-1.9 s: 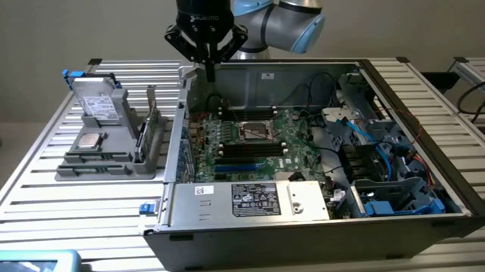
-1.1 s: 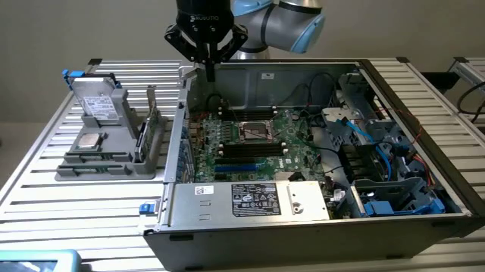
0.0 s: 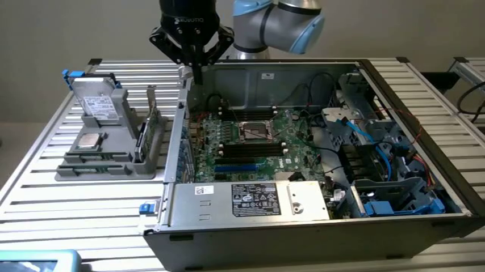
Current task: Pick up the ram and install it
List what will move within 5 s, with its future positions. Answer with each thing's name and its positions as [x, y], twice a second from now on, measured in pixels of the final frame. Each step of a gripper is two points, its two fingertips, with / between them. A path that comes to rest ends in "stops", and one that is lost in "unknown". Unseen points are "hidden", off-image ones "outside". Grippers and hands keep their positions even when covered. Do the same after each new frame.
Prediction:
gripper: [201, 82]/[200, 82] [189, 83]/[188, 83] [176, 84]/[176, 84] [163, 85]/[163, 85] [150, 86]/[150, 86] [139, 88]/[139, 88] [133, 92]/[132, 92] [125, 97]/[125, 97] [116, 101]/[116, 101] [107, 105]/[107, 105] [96, 107]/[96, 107]

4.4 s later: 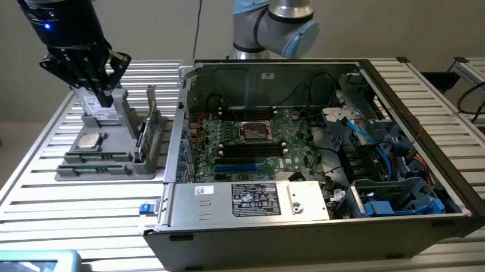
gripper: [109, 104]/[109, 104] [98, 107]/[98, 107] [89, 110]/[88, 110] [82, 113]/[81, 113] [76, 115]/[76, 115] [74, 118]/[73, 118] stops

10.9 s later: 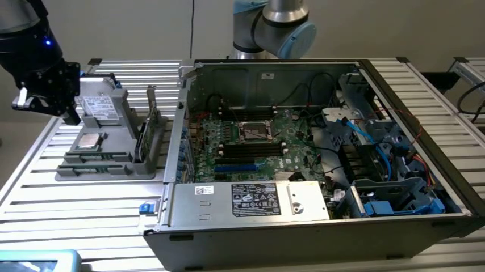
gripper: [74, 123]/[74, 123] [75, 123]/[74, 124] [75, 123]/[74, 123] [75, 123]/[74, 124] [78, 121]/[73, 129] [79, 124]/[75, 132] [81, 128]/[77, 136] [83, 131]/[79, 139] [86, 132]/[80, 144] [88, 136]/[82, 147] [90, 139]/[84, 150]

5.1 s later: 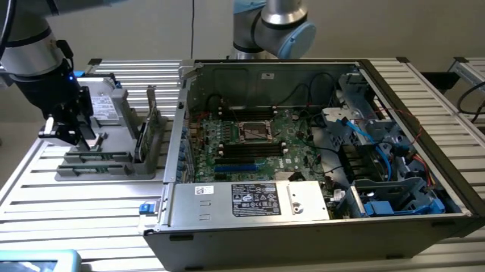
gripper: [90, 139]/[85, 150] [92, 142]/[87, 153] [94, 145]/[88, 156] [95, 148]/[89, 159] [95, 152]/[90, 163] [97, 154]/[91, 166] [98, 157]/[93, 168] [99, 159]/[94, 170] stops

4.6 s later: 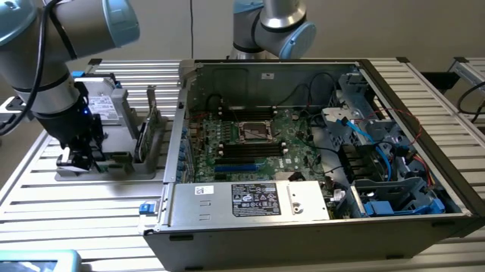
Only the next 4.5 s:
green RAM stick: [92, 170] [92, 170] [92, 170] [89, 166] [86, 159] [81, 153] [77, 147] [76, 139] [78, 132] [83, 125]
gripper: [100, 161]/[96, 172] [101, 162]/[96, 173] [100, 166]/[98, 172] [97, 164]/[96, 166] [93, 158]/[92, 159] [89, 152]/[89, 153] [85, 145]/[85, 146] [83, 138]/[83, 139] [87, 131]/[87, 132] [93, 123]/[92, 124]

